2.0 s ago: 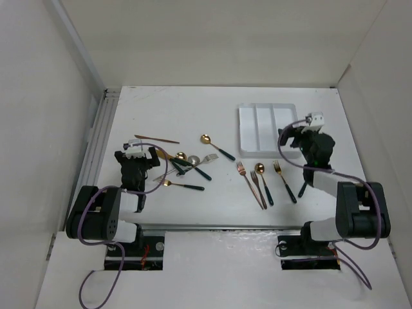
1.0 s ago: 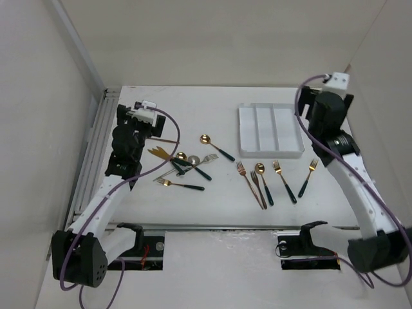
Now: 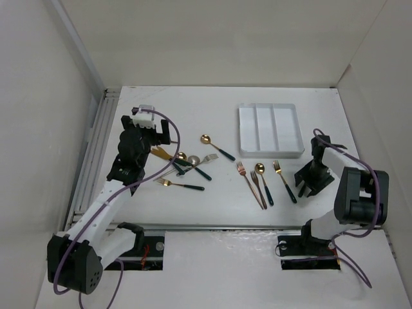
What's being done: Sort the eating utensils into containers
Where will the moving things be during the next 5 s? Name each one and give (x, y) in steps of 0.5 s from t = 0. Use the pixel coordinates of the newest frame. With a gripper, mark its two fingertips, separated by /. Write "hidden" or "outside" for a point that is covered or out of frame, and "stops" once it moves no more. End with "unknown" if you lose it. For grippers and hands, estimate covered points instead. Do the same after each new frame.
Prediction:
gold fork with green handle: (308, 178) (312, 178) (326, 149) (275, 126) (265, 124) (265, 129) (263, 133) stops
gold fork with green handle: (285, 182) (285, 182) (285, 182) (285, 182) (285, 182) (285, 182) (285, 182) (285, 182) (285, 182) (281, 183) (274, 187)
right gripper: (297, 184)/(310, 196) (300, 187)/(304, 189) (312, 157)/(316, 160) (270, 138)/(275, 139) (263, 137)/(267, 137) (263, 139)/(272, 139) (260, 140)/(289, 141) (271, 177)/(297, 176) (277, 183)/(293, 182) (274, 187)/(285, 185) (264, 189)/(278, 188)

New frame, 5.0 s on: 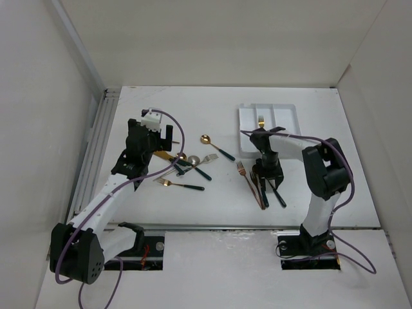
gold fork with green handle: (273, 187) (273, 190) (267, 189) (264, 134) (268, 123) stops
left gripper: (131, 120)/(170, 126) (132, 120)/(170, 126) (133, 120)/(171, 126) (139, 124)/(175, 136) (143, 124)/(178, 139) (147, 125)/(181, 141) (152, 127)/(184, 145) (156, 130)/(187, 148) stops
right gripper: (263, 189)/(277, 188) (271, 198)/(275, 198) (266, 195)/(271, 194) (263, 143)/(268, 143) (266, 130)/(271, 130) (265, 141)/(270, 141) (262, 163)/(268, 162) (259, 184)/(267, 183) (258, 193)/(266, 192) (259, 193)/(265, 193) (258, 194)/(263, 194)

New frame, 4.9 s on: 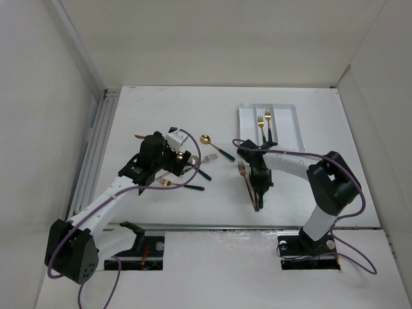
gold spoon with green handle: (260, 186) (261, 176) (269, 134) (288, 114) (288, 122) (285, 129) stops
dark brown fork: (254, 191) (254, 191) (254, 191) (254, 191) (254, 191) (254, 191) (254, 191) (254, 191) (254, 191) (252, 161) (261, 144)
right gripper: (258, 195)/(263, 195) (259, 184)/(264, 184) (266, 144)/(271, 144) (286, 121)/(291, 121) (288, 129)/(293, 128) (283, 127)/(298, 126) (245, 180)/(260, 179) (248, 187)/(259, 186) (251, 194)/(258, 193) (249, 166)/(257, 166) (254, 149)/(270, 149)

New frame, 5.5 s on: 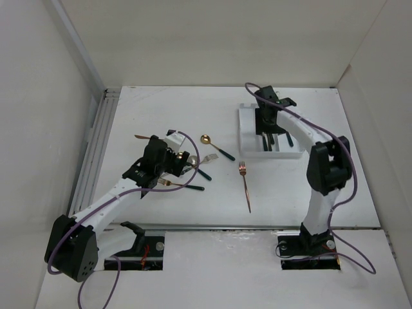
copper fork: (245, 186) (243, 186) (240, 186) (238, 187) (251, 160) (266, 129) stops
gold spoon with green handle: (218, 147) (218, 147) (218, 147) (218, 147) (218, 147) (218, 147) (218, 147) (218, 147) (220, 146) (245, 134) (274, 120)
left gripper: (155, 136)/(187, 153) (156, 137)/(188, 154) (157, 139)/(189, 156) (158, 141)/(190, 158) (152, 128)/(185, 137) (144, 113)/(180, 112) (151, 111)/(185, 116) (138, 113)/(171, 117) (136, 122)/(168, 126) stops
right gripper: (258, 134)/(282, 133) (249, 154)/(269, 154) (242, 172)/(255, 171) (236, 189)/(241, 188) (249, 162)/(254, 161) (264, 131)/(269, 130) (259, 128)/(273, 128) (223, 143)/(237, 137) (221, 151)/(230, 146) (244, 140)/(252, 137) (272, 126)/(278, 125)

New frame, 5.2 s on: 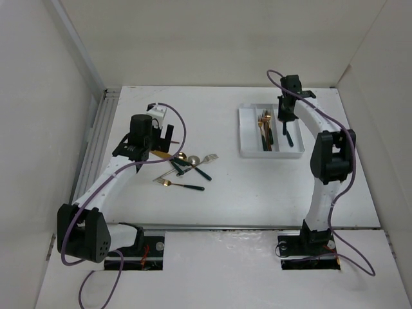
gold spoon with green handle: (285, 115) (281, 129) stops
gold fork with green handle: (181, 185) (181, 185) (181, 185) (181, 185) (181, 185) (181, 185) (181, 182) (181, 186) (238, 114) (252, 121) (262, 129)
left gripper: (138, 120)/(171, 126) (137, 121)/(169, 127) (121, 119)/(160, 120) (114, 127)/(154, 125) (115, 124)/(154, 122) (98, 129)/(137, 120) (88, 135)/(127, 120) (86, 135)/(126, 119) (100, 113)/(137, 103) (119, 110)/(150, 103) (133, 115)/(160, 107)
right gripper: (282, 121)/(287, 121) (277, 129)/(295, 129) (208, 160)/(227, 150) (226, 153)/(246, 145) (213, 162)/(232, 153) (195, 188)/(206, 181) (190, 190)/(194, 185) (190, 196)/(194, 191) (238, 125)/(243, 125) (250, 129)/(255, 129) (260, 133)/(265, 133)

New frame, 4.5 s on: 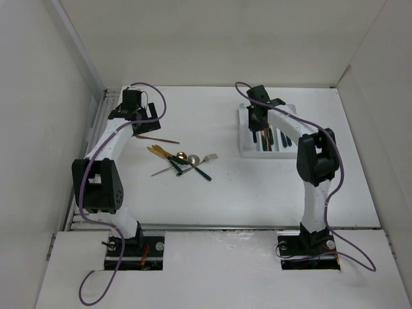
gold fork with green handle: (252, 123) (263, 130) (261, 133) stops
copper knife: (157, 139) (157, 139) (157, 139) (157, 139) (157, 139) (158, 138) (158, 138) (161, 136) (165, 133) (169, 129) (175, 118)
left gripper: (121, 110)/(151, 104) (134, 115)/(161, 107) (140, 113)/(167, 106) (142, 116)/(169, 109) (147, 142)/(174, 135) (148, 140)/(174, 134) (149, 138)/(173, 133) (155, 138)/(169, 136) (163, 137)/(167, 137) (167, 133)/(172, 132) (173, 121)/(177, 120)
right gripper: (251, 131)/(256, 130) (261, 133)/(266, 133) (260, 131)/(276, 130) (263, 121)/(283, 121) (265, 124)/(284, 124) (267, 127)/(286, 127) (269, 130)/(287, 130) stops

